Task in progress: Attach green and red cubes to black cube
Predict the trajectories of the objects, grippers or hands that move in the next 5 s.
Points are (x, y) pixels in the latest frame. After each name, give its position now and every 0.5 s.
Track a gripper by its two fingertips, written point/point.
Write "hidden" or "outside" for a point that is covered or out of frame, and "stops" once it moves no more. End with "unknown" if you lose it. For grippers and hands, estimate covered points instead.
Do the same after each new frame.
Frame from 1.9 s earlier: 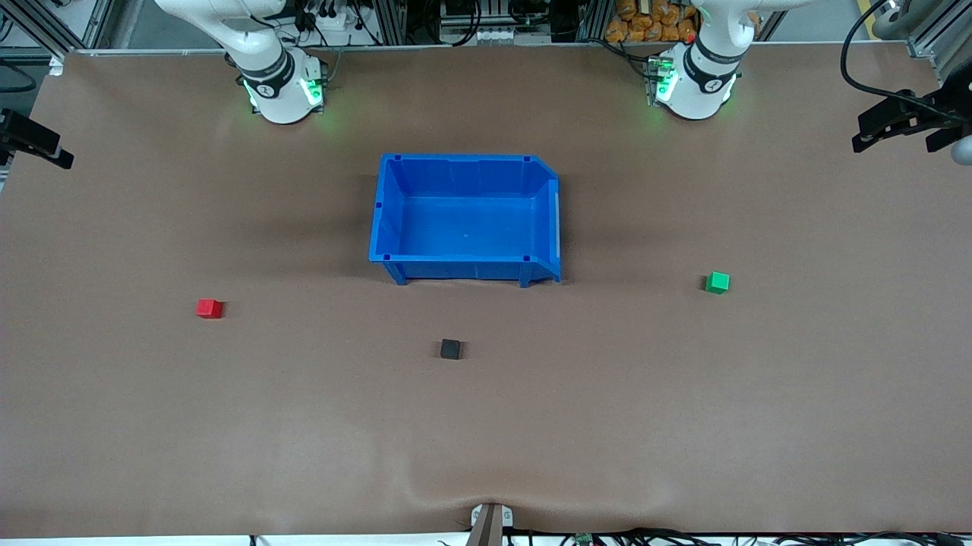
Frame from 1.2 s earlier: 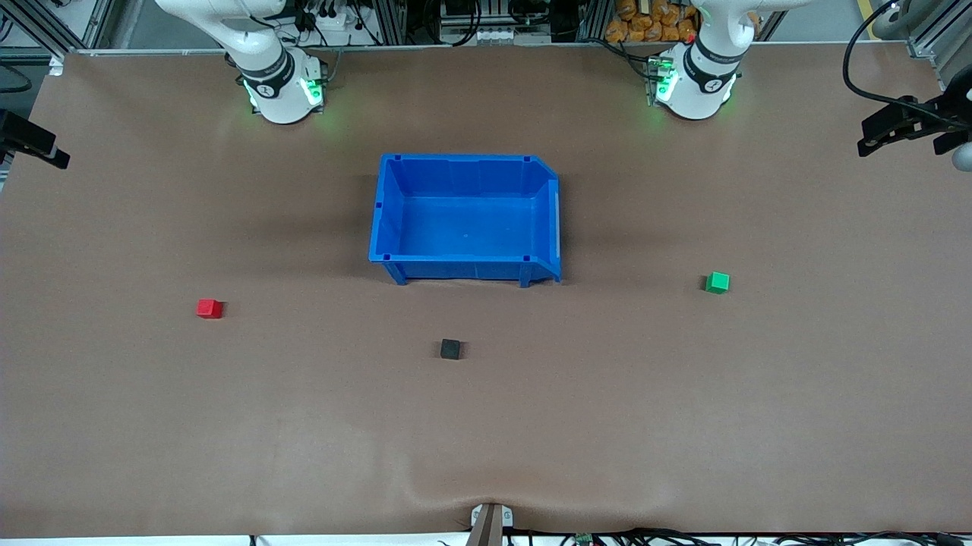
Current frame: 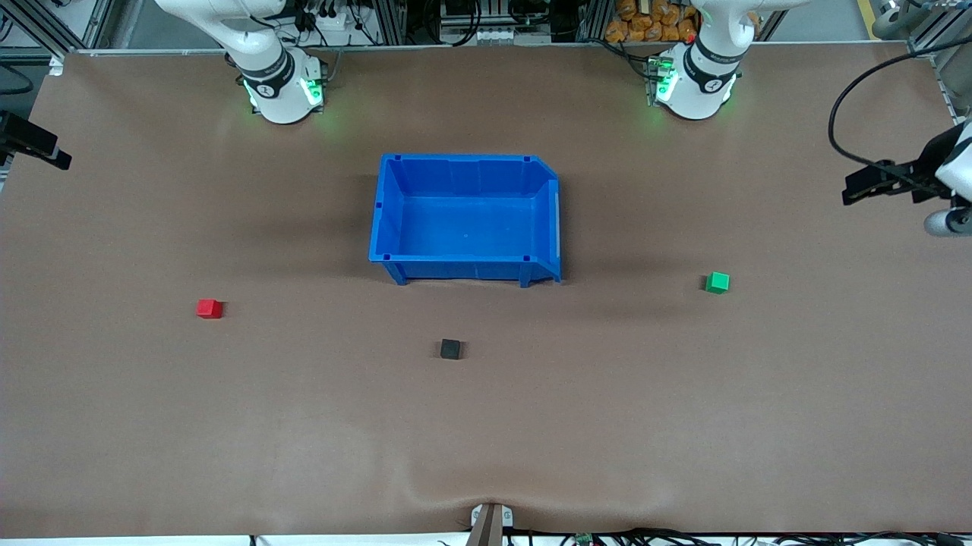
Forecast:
right gripper: (843, 193)/(844, 203) (809, 227)/(808, 244) (779, 263)/(779, 278) (754, 274)/(756, 287) (736, 275)/(737, 289) (718, 276)/(720, 289) (704, 275)/(705, 289) stops

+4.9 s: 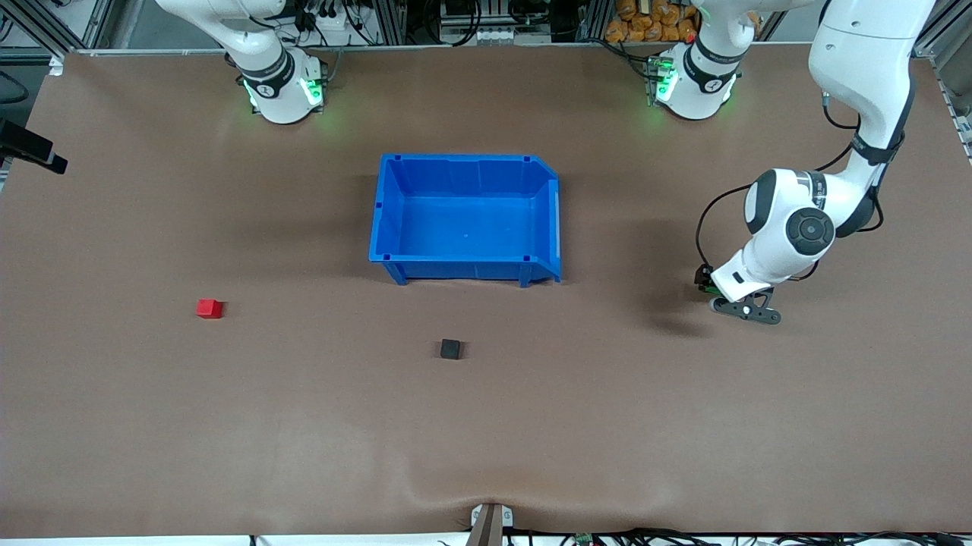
green cube: (717, 282) (717, 282) (717, 282) (717, 282) (725, 296) hidden (649, 344) (622, 350) (574, 357) (541, 359) (517, 359)
left gripper: (67, 161)/(64, 173) (67, 161)/(64, 173) (76, 167)/(73, 179) (77, 168)/(74, 181) (80, 169)/(78, 182) (91, 177)/(89, 188) (86, 184)/(85, 194) (85, 194)/(84, 204) (97, 207)/(95, 218) (116, 225)/(114, 236) (135, 247)/(131, 259)
right gripper: (700, 271)/(706, 290) (700, 271)/(705, 290) (704, 271)/(709, 290) (705, 273)/(709, 290) (716, 288)/(719, 307) (720, 309)/(724, 327) (676, 328)/(673, 347) (629, 342)/(621, 363) (582, 350)/(575, 370) (548, 351)/(543, 372) (524, 350)/(521, 372)

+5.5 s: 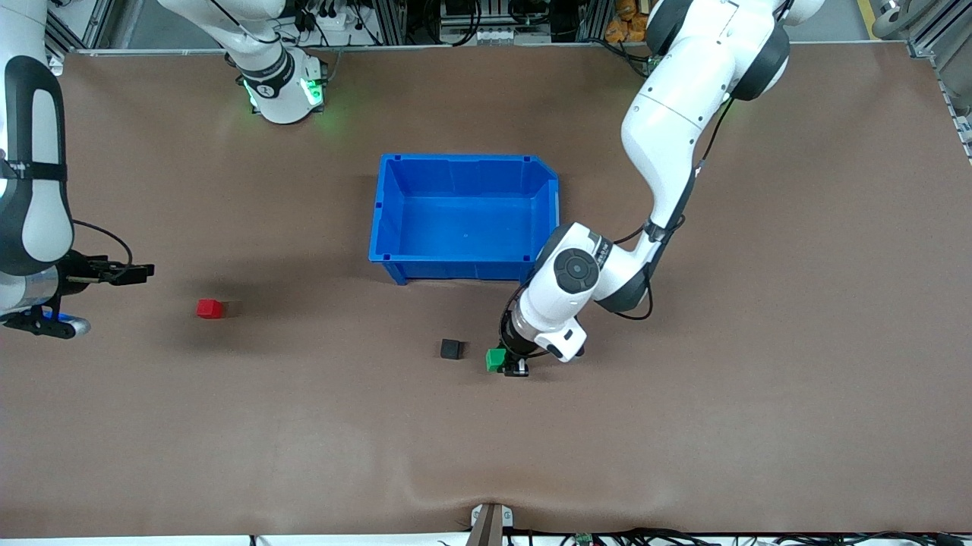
green cube: (495, 359) (483, 353) (475, 351) (469, 348) (467, 343) (469, 338) stops
left gripper: (153, 267)/(147, 281) (152, 273)/(144, 287) (163, 282)/(157, 296) (174, 290)/(168, 303) (185, 298)/(180, 310) (198, 302)/(193, 316) (206, 306)/(202, 319) (212, 307)/(211, 320) (217, 307)/(220, 321) stops
right gripper: (501, 349)/(500, 372) (489, 343)/(489, 366) (481, 341)/(481, 362) (475, 338)/(475, 359) (473, 333)/(473, 355) (474, 329)/(474, 350) (483, 329)/(484, 349) (515, 339)/(518, 357) (546, 349)/(553, 365) (591, 345)/(600, 360) (680, 293)/(691, 307)

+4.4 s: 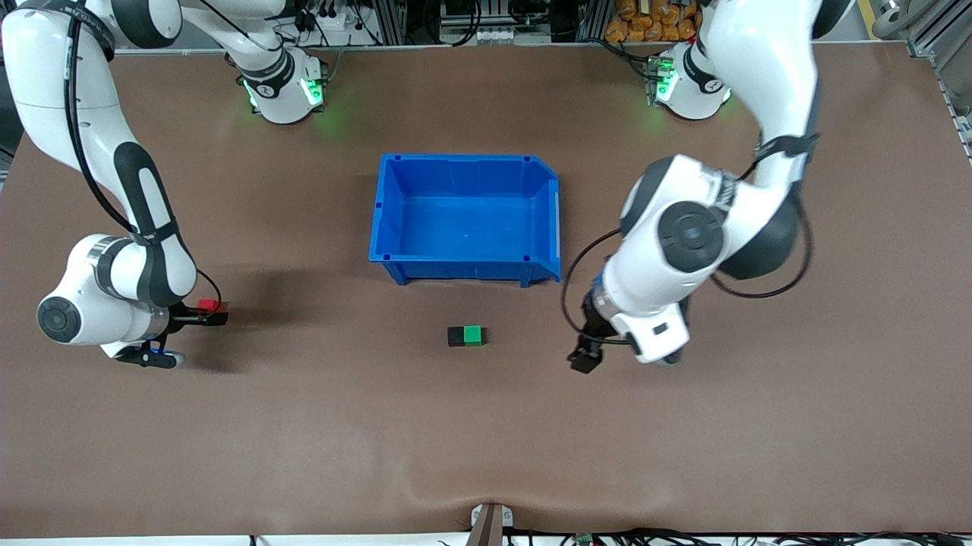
red cube: (210, 308) (210, 308) (210, 308) (213, 306) (217, 303) (221, 300) (229, 297) (240, 292) (255, 292) (271, 293) (287, 295)
left gripper: (222, 308)/(226, 322) (220, 306)/(221, 320) (217, 305)/(216, 319) (220, 302)/(218, 316) (223, 299)/(222, 313) (227, 295)/(225, 311) (232, 291)/(230, 308) (241, 287)/(240, 304) (254, 285)/(256, 304) (269, 284)/(274, 304) (284, 285)/(292, 306)
right gripper: (571, 356)/(580, 372) (660, 304)/(671, 319) (750, 252)/(762, 266) (796, 223)/(805, 236) (833, 198)/(839, 211) (867, 177)/(870, 190) (861, 191)/(865, 203) (844, 194)/(849, 206) (828, 176)/(832, 191) (809, 165)/(812, 186) (797, 158)/(799, 184)

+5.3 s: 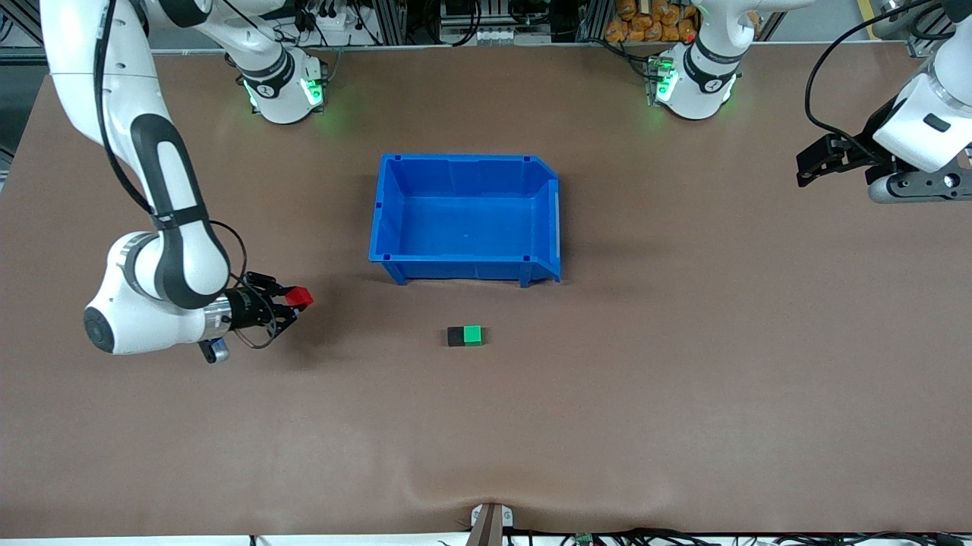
red cube: (299, 297) (322, 303) (347, 308) (372, 313) (392, 316) (402, 319) (413, 323) (423, 327) (431, 329) (438, 331) (439, 332)
left gripper: (295, 287)/(304, 308) (319, 293)/(325, 314) (345, 297)/(351, 319) (371, 302)/(376, 323) (392, 305)/(396, 327) (402, 307)/(405, 330) (413, 311)/(416, 333) (423, 315)/(425, 337) (431, 318)/(433, 339) (438, 319)/(439, 341) (439, 320)/(439, 343)

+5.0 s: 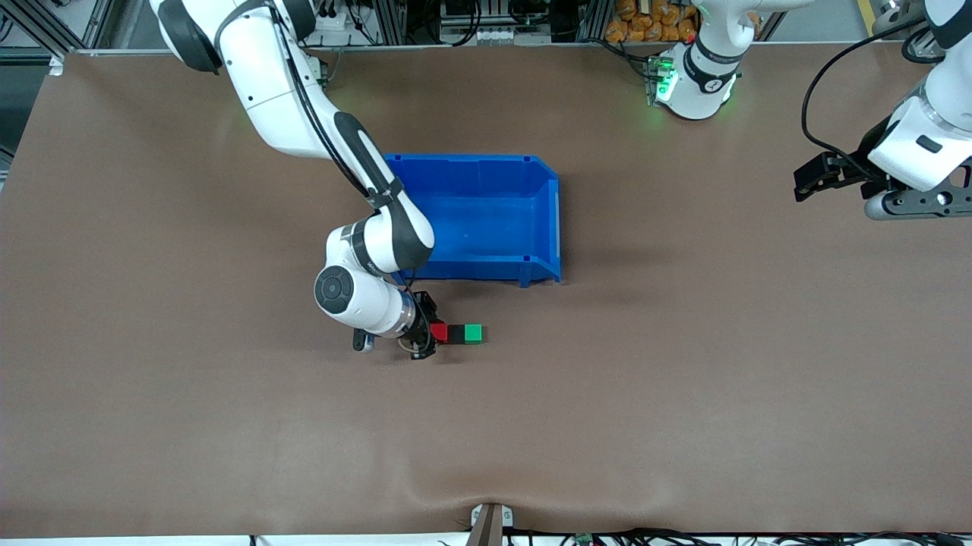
left gripper: (439, 320)/(439, 343) (440, 321)/(439, 345) (440, 316)/(440, 351) (439, 315)/(439, 355) (437, 316)/(437, 357) (435, 317)/(435, 360) (428, 317)/(429, 362) (419, 316)/(422, 361) (407, 312)/(410, 358) (394, 306)/(397, 355) (377, 304)/(385, 353)

